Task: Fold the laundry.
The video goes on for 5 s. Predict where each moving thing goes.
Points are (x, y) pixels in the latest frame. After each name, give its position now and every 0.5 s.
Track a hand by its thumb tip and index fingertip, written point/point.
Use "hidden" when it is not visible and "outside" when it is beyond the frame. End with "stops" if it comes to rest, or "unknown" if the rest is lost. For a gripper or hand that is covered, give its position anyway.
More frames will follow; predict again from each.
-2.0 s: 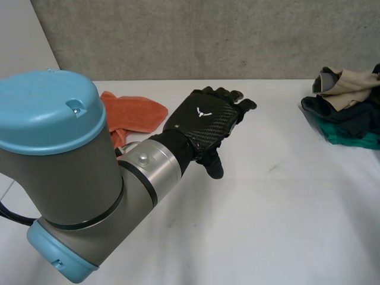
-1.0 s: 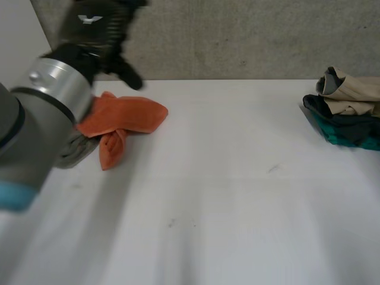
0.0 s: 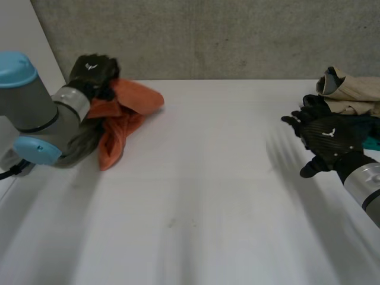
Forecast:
orange towel: (119, 116) (163, 122) (197, 127) (194, 139) (202, 168) (208, 166) (208, 123) (208, 80) (197, 68) (208, 153) (207, 151)
left robot hand: (110, 96)/(117, 80) (161, 71)/(170, 47) (200, 52)/(211, 22) (167, 83)/(179, 57) (131, 141)/(141, 123) (131, 145)/(139, 127) (118, 87)/(125, 71) (105, 29)/(111, 14) outside (137, 163)/(146, 143) (135, 160)/(144, 140)
right robot hand: (303, 174)/(283, 119) (287, 172)/(280, 118) (263, 168)/(269, 122) (257, 151)/(256, 128) (294, 155)/(277, 128) (303, 162)/(287, 128) (319, 108)/(307, 79) (335, 55)/(326, 31) (329, 82)/(323, 65) (301, 183)/(289, 163) (302, 194)/(287, 169)

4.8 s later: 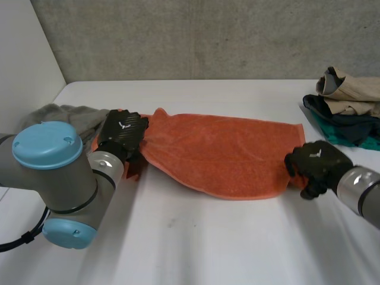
orange towel: (208, 153) (205, 147) (205, 142) (205, 143) (206, 145) (208, 147) (224, 168) (217, 64) (207, 117) (212, 150) (221, 166)
left robot hand: (135, 160)/(144, 140) (135, 160)/(143, 140) (134, 160)/(143, 140) (133, 165)/(141, 144) (121, 170)/(128, 150) (109, 176)/(115, 156) (89, 168)/(101, 148) outside (106, 147)/(113, 129) (93, 158)/(103, 138) (77, 171)/(91, 149)
right robot hand: (305, 195)/(292, 173) (300, 188)/(282, 160) (298, 165)/(283, 143) (292, 161)/(282, 137) (305, 159)/(296, 137) (318, 156)/(310, 138) (360, 160)/(343, 139) (367, 49)/(362, 34) (322, 119)/(312, 102) (335, 159)/(322, 143) (365, 177)/(350, 165)

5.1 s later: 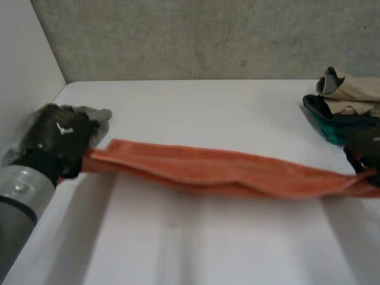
orange towel: (223, 170) (213, 162) (204, 153) (198, 151) (209, 172) (218, 183) (220, 155) (220, 158) (219, 162) (216, 165) (214, 168)
left robot hand: (74, 174)/(89, 151) (83, 174)/(96, 153) (91, 174)/(102, 154) (95, 179)/(105, 160) (78, 202)/(93, 182) (71, 206)/(88, 185) (107, 131)/(111, 116) (110, 153)/(118, 120) (113, 170)/(123, 122) (115, 165)/(126, 113) (118, 159)/(129, 105)
right robot hand: (371, 181)/(356, 169) (351, 179)/(338, 166) (331, 176)/(319, 163) (321, 180)/(310, 164) (352, 207)/(337, 181) (369, 213)/(353, 182) (330, 132)/(322, 116) (338, 157)/(329, 139) (332, 177)/(319, 155) (268, 178)/(244, 148) (205, 179)/(168, 141)

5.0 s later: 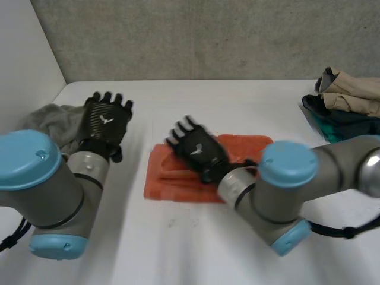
orange towel: (214, 168) (216, 169) (222, 171) (221, 175) (219, 178) (219, 179) (218, 178) (222, 153) (273, 73) (354, 85) (356, 86)
left robot hand: (118, 159)/(129, 105) (158, 163)/(168, 115) (155, 167)/(166, 116) (138, 167)/(147, 109) (175, 170)/(185, 116) (194, 172)/(207, 117) (184, 171)/(198, 110) (187, 170)/(201, 108) (201, 153)/(222, 86) (230, 176)/(266, 105) (238, 174)/(279, 98)
right robot hand: (205, 179)/(168, 141) (248, 196)/(226, 159) (283, 193)/(268, 163) (243, 202)/(216, 175) (231, 195)/(205, 155) (245, 197)/(220, 148) (243, 211)/(214, 164) (245, 173)/(225, 138) (294, 82)/(282, 50) (373, 96)/(377, 66) outside

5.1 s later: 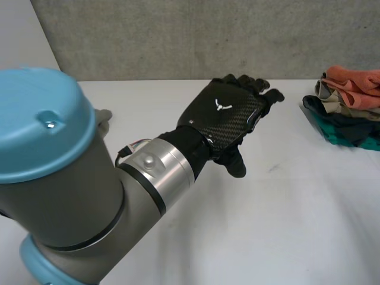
gray towel: (57, 138) (57, 138) (61, 135) (130, 143) (198, 165) (202, 173) (217, 172) (242, 170) (241, 163) (235, 157) (209, 156)
left robot hand: (239, 174)/(281, 97) (156, 120)/(176, 42) (69, 127)/(76, 96) (144, 119)/(147, 102) (174, 162)/(183, 126) (142, 193)/(159, 149) (155, 200)/(175, 157) (166, 205)/(187, 155) (163, 183)/(176, 148) (154, 161)/(161, 140) (121, 145)/(124, 128)
right robot hand: outside outside (283, 185)/(259, 132) (294, 186)/(272, 133) (293, 196)/(273, 141) (280, 196)/(262, 153) (277, 165)/(262, 141) (288, 138)/(272, 116) (282, 118)/(265, 97) (281, 110)/(262, 89) (296, 150)/(277, 122)

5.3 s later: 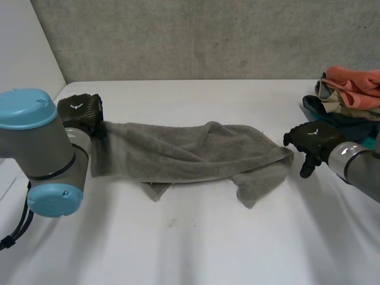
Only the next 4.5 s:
gray towel: (193, 155) (199, 162) (199, 162) (198, 162) (205, 155) (233, 141) (214, 67) (201, 137) (204, 143) (210, 178)
left robot hand: (102, 135)/(103, 121) (118, 191)/(129, 143) (121, 199)/(132, 160) (126, 182)/(134, 163) (116, 137)/(123, 123) (115, 117)/(123, 104) (111, 36)/(117, 27) (117, 147)/(121, 131) (114, 157)/(120, 142) (101, 220)/(117, 197)
right robot hand: (305, 175)/(286, 142) (281, 160)/(273, 140) (275, 162)/(270, 145) (273, 167)/(267, 151) (303, 122)/(292, 108) (335, 102)/(313, 90) (315, 37)/(309, 29) (286, 159)/(273, 144) (303, 169)/(296, 158) (358, 200)/(335, 182)

